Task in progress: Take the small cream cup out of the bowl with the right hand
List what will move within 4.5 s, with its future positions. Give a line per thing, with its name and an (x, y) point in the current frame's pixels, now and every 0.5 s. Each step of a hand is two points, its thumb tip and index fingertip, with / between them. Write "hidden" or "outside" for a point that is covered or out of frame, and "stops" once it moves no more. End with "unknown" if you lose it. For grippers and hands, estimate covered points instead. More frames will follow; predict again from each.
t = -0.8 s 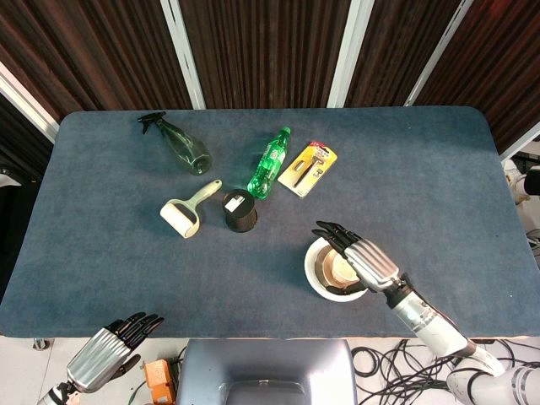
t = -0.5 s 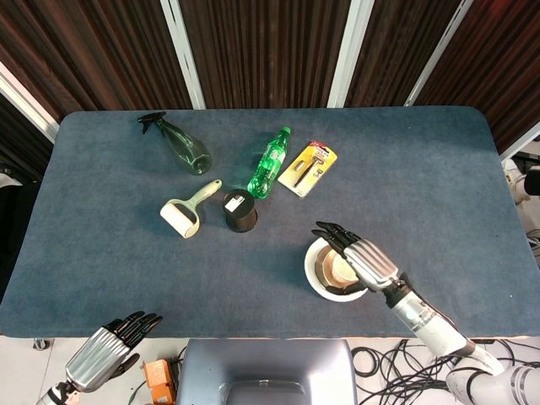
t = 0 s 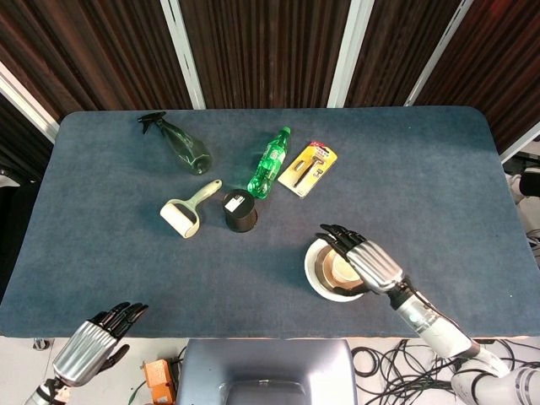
small cream cup: (348, 266) (348, 266) (348, 266) (348, 266) (348, 267) (359, 267) (411, 276) (435, 282) (429, 278) (429, 278)
left robot hand: (128, 345)/(148, 306) (80, 324)/(82, 277) (47, 322)/(36, 278) (21, 320)/(0, 279) (22, 320)/(1, 280) (24, 320)/(7, 281) (26, 321)/(11, 281) (30, 320)/(15, 280) (30, 321)/(15, 281) (24, 318)/(5, 273)
right robot hand: (333, 289)/(316, 235) (349, 289)/(332, 235) (351, 284)/(337, 235) (352, 281)/(341, 238) (349, 280)/(344, 252) (359, 279)/(355, 253) (410, 291)/(407, 261) (429, 295)/(426, 260) (425, 295)/(424, 252) (442, 308)/(453, 251)

